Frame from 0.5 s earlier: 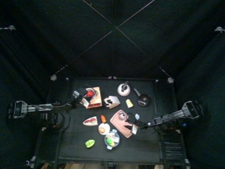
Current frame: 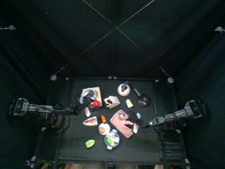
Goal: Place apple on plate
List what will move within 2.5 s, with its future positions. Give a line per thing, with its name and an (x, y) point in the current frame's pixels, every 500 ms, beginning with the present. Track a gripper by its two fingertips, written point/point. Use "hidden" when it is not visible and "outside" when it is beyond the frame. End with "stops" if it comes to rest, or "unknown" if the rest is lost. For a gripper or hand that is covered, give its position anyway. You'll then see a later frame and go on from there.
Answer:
red apple: (96, 104) (110, 118) (119, 122) (121, 124) stops
robot's left gripper: (97, 103)/(100, 110) (110, 115)/(111, 123) (121, 119)/(121, 127) (123, 121)/(123, 129) stops
robot's right gripper: (125, 125)/(126, 119) (128, 124)/(131, 118) (131, 125)/(133, 119) stops

